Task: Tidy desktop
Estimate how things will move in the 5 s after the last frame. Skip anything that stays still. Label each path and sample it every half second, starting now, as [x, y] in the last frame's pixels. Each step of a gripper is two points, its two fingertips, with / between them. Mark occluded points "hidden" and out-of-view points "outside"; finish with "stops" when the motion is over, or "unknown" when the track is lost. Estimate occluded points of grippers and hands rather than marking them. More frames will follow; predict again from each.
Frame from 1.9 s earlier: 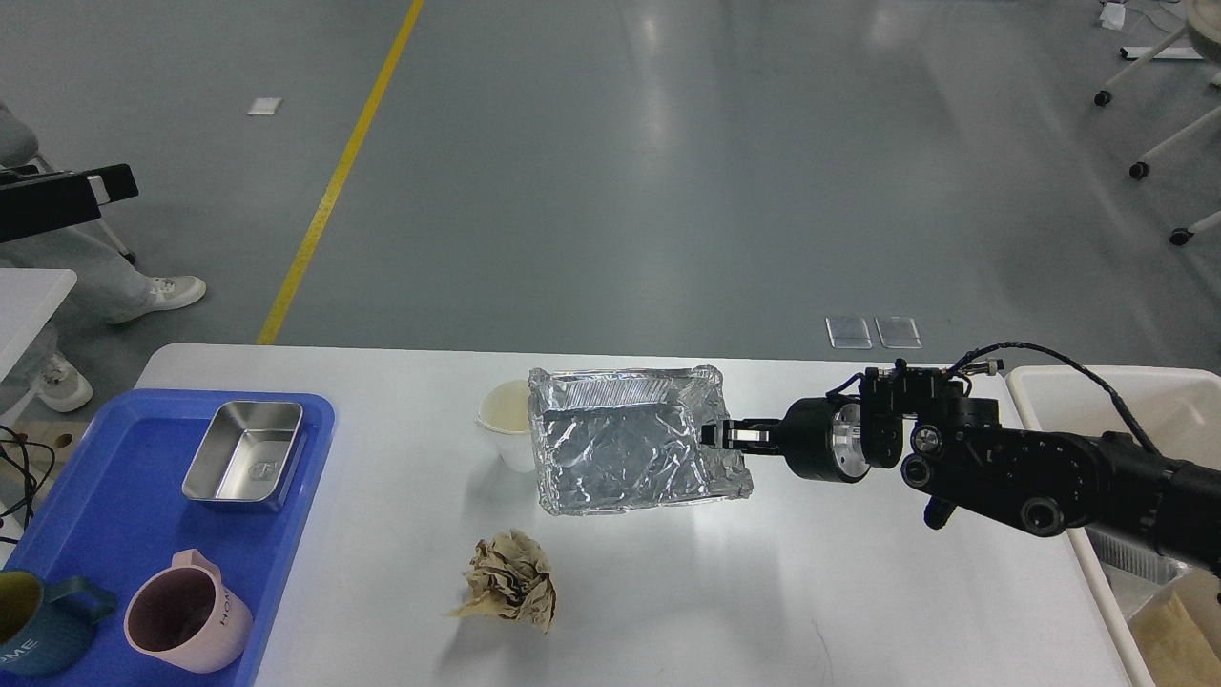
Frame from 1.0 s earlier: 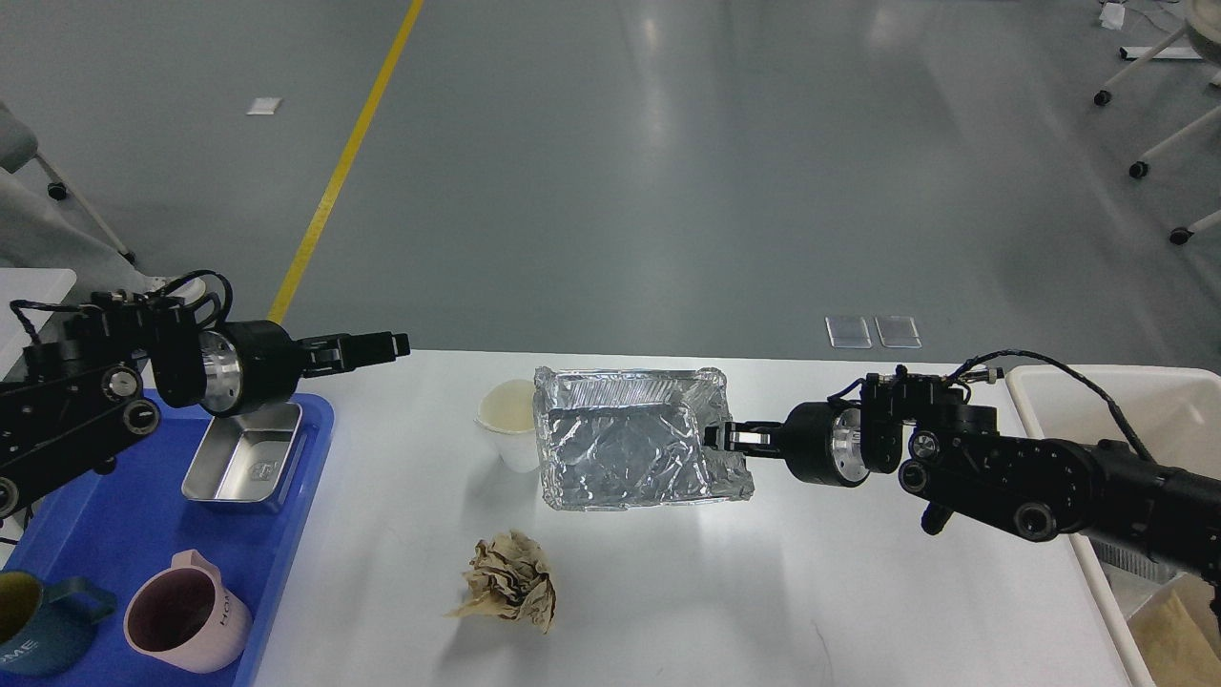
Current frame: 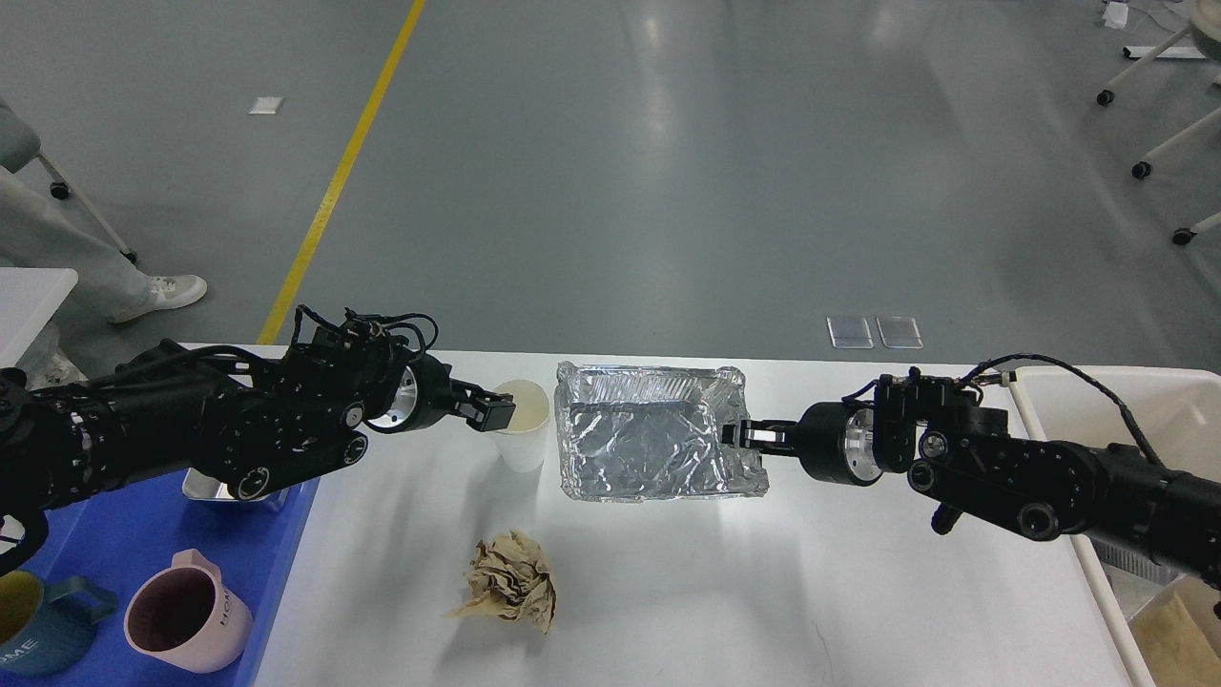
aluminium foil tray: [658, 431] [652, 439] [651, 441] [653, 441] [653, 439] [655, 439] [665, 437] [696, 425] [693, 420] [673, 426] [672, 427]
white paper cup: [519, 422] [518, 422] [510, 427] [515, 418] [480, 291] [517, 144] [698, 249] [689, 330] [690, 395] [723, 407] [718, 420]
robot's left gripper: [504, 395]/[450, 369] [501, 392]/[460, 371] [481, 412]/[473, 408] [495, 410]/[492, 408] [451, 267]/[450, 266] [489, 121]/[487, 120] [676, 232]/[673, 229] [671, 308]/[667, 305] [668, 377]/[663, 372] [709, 388]/[699, 378] [736, 393]/[692, 351]
robot's right gripper: [719, 431]/[719, 431] [712, 437]/[712, 437] [712, 438]/[712, 438] [713, 438]/[713, 438] [714, 437]/[714, 437] [715, 436]/[715, 436] [727, 432]/[727, 432] [761, 423]/[761, 423] [757, 412]/[757, 412] [734, 418]/[734, 418] [732, 416]/[732, 416]

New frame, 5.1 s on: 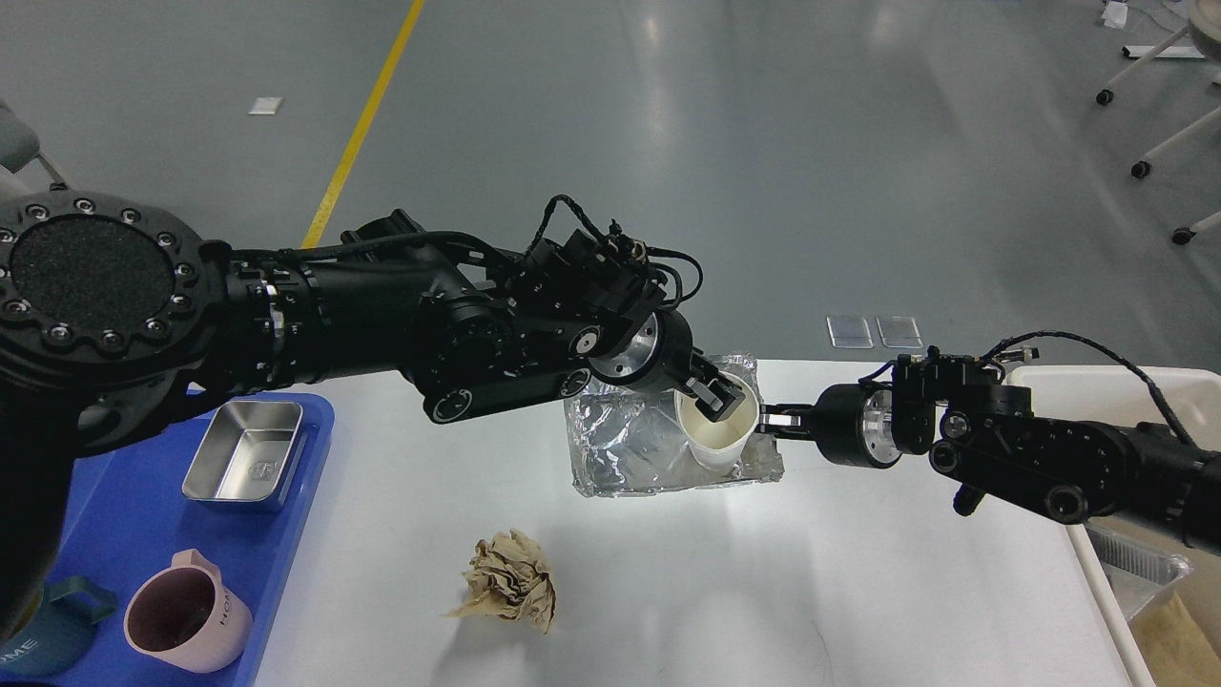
aluminium foil tray: [672, 427] [671, 427] [670, 427] [659, 435] [646, 444] [635, 448] [638, 445] stops
white paper cup: [717, 422] [718, 429] [719, 436] [703, 447] [693, 456] [683, 460] [686, 456] stops
robot's left gripper: [740, 390]/[694, 347] [799, 280]/[738, 226] [537, 123]/[465, 97] [240, 201]/[163, 202] outside outside [133, 270]/[53, 282] [346, 440]/[283, 427] [491, 548]/[439, 517] [520, 575]/[486, 551] [496, 572]/[496, 572]
robot's right gripper: [732, 416]/[732, 416] [734, 417]/[734, 417] [735, 419]/[735, 419] [724, 428]/[724, 428] [705, 435]/[705, 435] [698, 438]/[698, 438] [701, 436]/[701, 436] [709, 435]/[709, 435] stops

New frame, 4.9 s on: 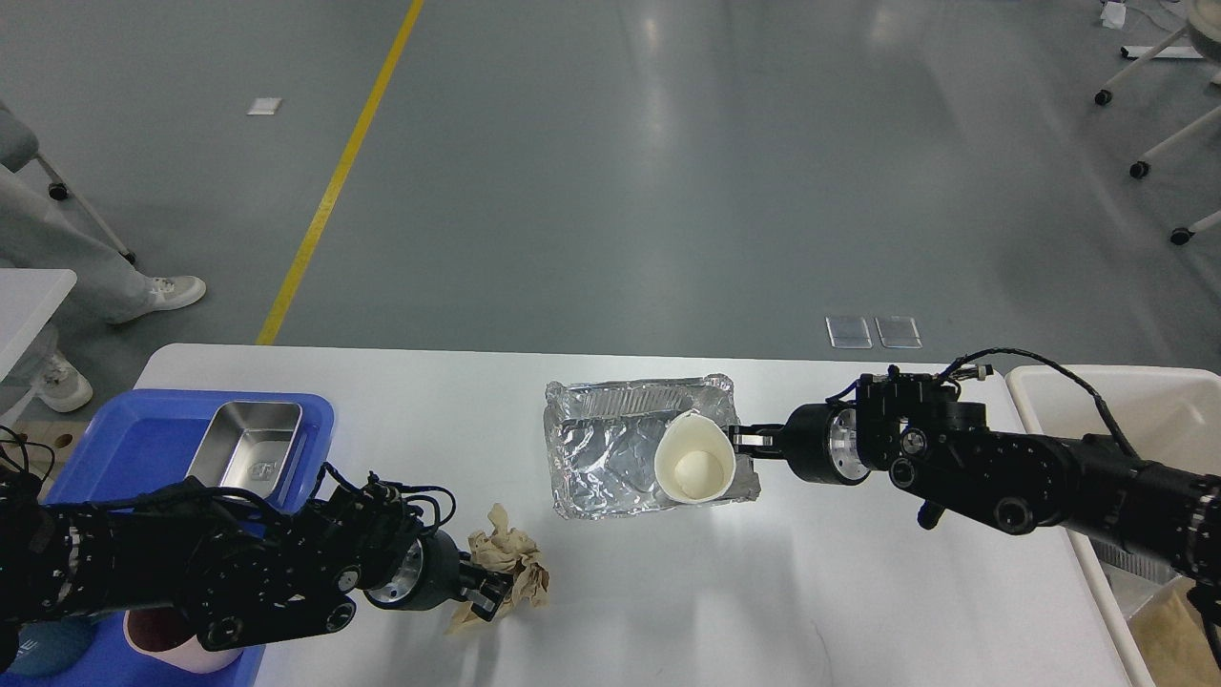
aluminium foil tray: [647, 447] [647, 447] [647, 447] [647, 447] [647, 446] [648, 442] [648, 438] [653, 436] [660, 434] [718, 368] [892, 316]
white paper cup: [694, 458] [694, 458] [694, 458] [694, 458] [695, 458] [696, 454] [698, 451] [702, 449] [708, 447] [768, 390] [920, 359]
crumpled brown paper: [504, 571] [483, 531] [288, 356] [351, 136] [495, 200] [545, 291] [594, 382] [622, 409] [642, 427] [707, 369] [884, 313]
robot's left gripper: [497, 573]/[497, 573] [477, 528]/[476, 528] [291, 363]/[289, 362] [366, 128]/[363, 127] [502, 213]/[499, 212] [594, 357]/[591, 355] [605, 401]/[598, 397] [634, 409]/[596, 388] [675, 298]/[619, 280] [499, 85]/[470, 138] [345, 89]/[357, 154]
robot's right gripper: [712, 437]/[712, 437] [712, 437]/[712, 437] [711, 437]/[711, 437] [711, 436]/[711, 436] [711, 436]/[711, 436] [715, 432]/[715, 432] [712, 428]/[712, 428] [712, 427]/[712, 427] [721, 422]/[721, 422] [784, 374]/[784, 374] [966, 369]/[966, 369]

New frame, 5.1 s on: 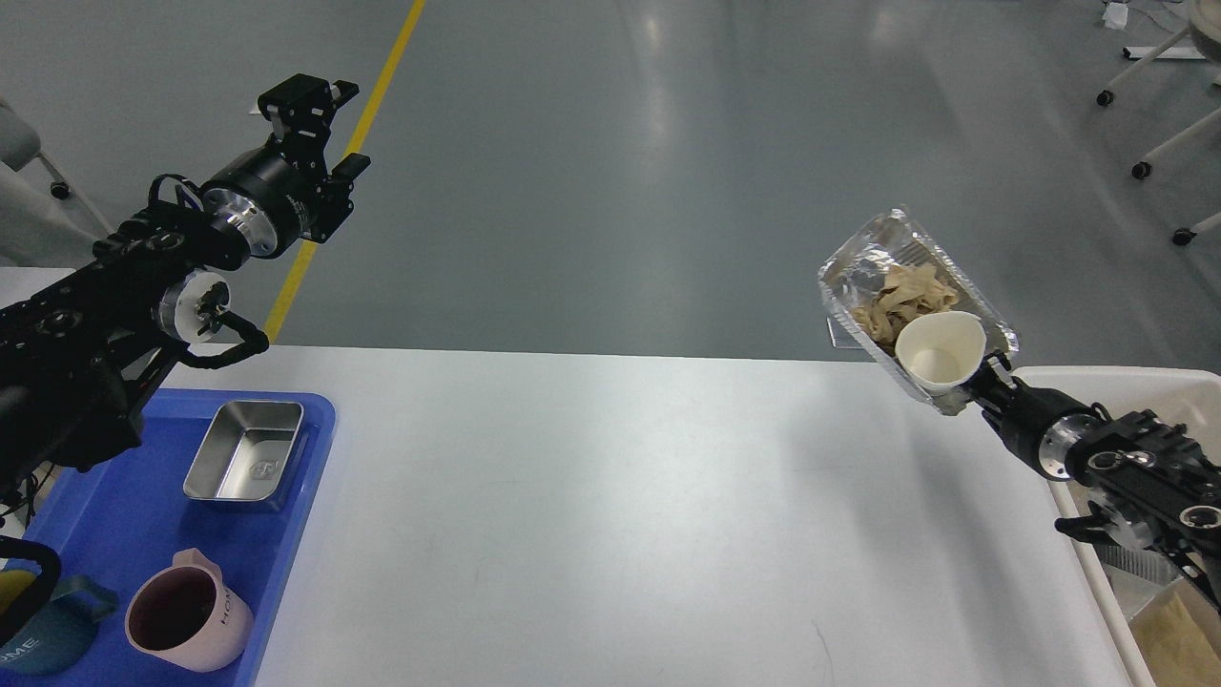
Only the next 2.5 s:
aluminium foil tray: [916, 309] [1146, 399] [1204, 464] [1148, 539] [1122, 550] hidden
white paper cup: [941, 355] [1156, 436] hidden hidden hidden hidden
crumpled brown paper: [908, 305] [1146, 388] [1212, 460] hidden hidden hidden
robot's left gripper: [332, 91]/[346, 156] [265, 98]/[293, 161] [212, 85]/[260, 145] [223, 99]/[274, 160] [210, 86]/[267, 154] [224, 59]/[285, 131]
robot's right gripper: [995, 377]/[995, 377] [1206, 486]/[1206, 486] outside outside [1191, 337]/[1125, 392] [966, 177]/[901, 231]

